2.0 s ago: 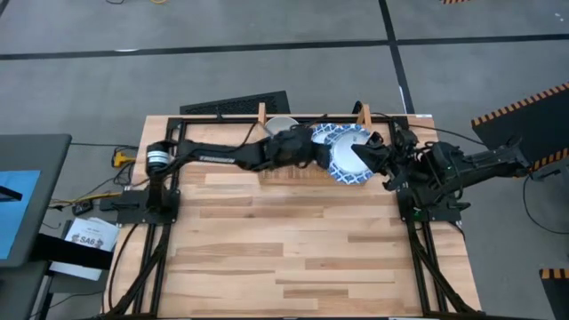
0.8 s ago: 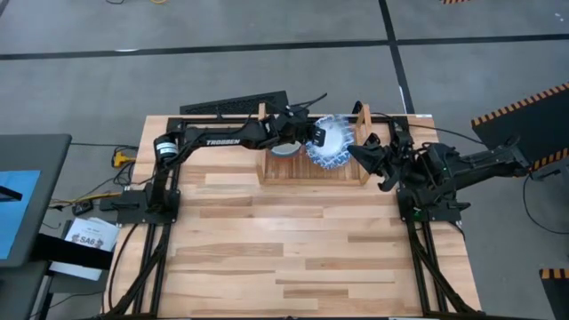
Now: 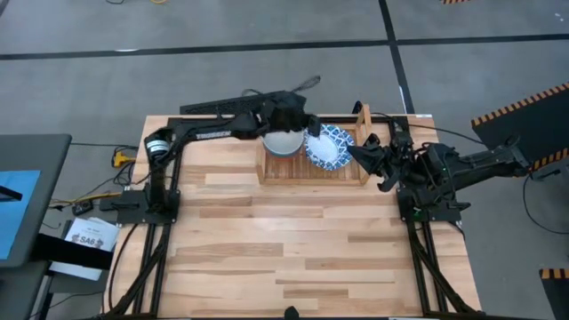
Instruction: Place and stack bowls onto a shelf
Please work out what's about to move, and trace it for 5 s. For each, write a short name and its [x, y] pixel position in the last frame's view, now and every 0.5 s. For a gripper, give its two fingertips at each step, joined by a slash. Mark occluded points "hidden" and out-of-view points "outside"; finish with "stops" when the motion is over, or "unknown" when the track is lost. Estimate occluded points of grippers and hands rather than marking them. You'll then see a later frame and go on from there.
robot's left gripper: [318, 115]/[325, 118] [281, 93]/[282, 94] [234, 116]/[234, 116] [226, 117]/[226, 117] [233, 120]/[233, 120] [233, 120]/[233, 120] [234, 120]/[234, 120] [234, 122]/[234, 122] [234, 122]/[234, 122] [227, 129]/[227, 129] [235, 171]/[235, 171]
robot's right gripper: [349, 149]/[348, 148] [319, 157]/[319, 156] [309, 157]/[309, 157] [310, 153]/[310, 153] [311, 152]/[311, 152] [315, 143]/[315, 143] [317, 140]/[317, 140] [329, 147]/[329, 147] [319, 152]/[319, 152] [313, 154]/[313, 154] [309, 163]/[309, 163]

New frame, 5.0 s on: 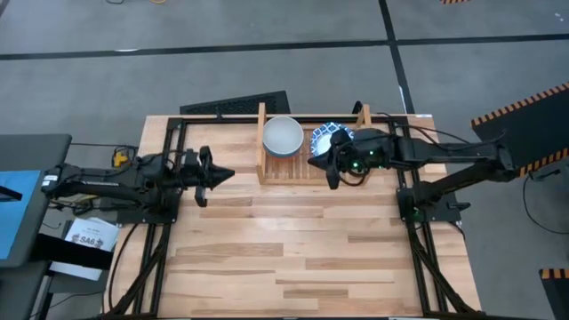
robot's left gripper: [235, 171]/[235, 171] [223, 179]/[223, 179] [220, 177]/[220, 177] [226, 187]/[226, 187] stops
robot's right gripper: [309, 163]/[309, 163] [309, 172]/[309, 172] [331, 194]/[331, 194] [351, 192]/[351, 192] [358, 205]/[358, 205] [356, 197]/[356, 197] stops

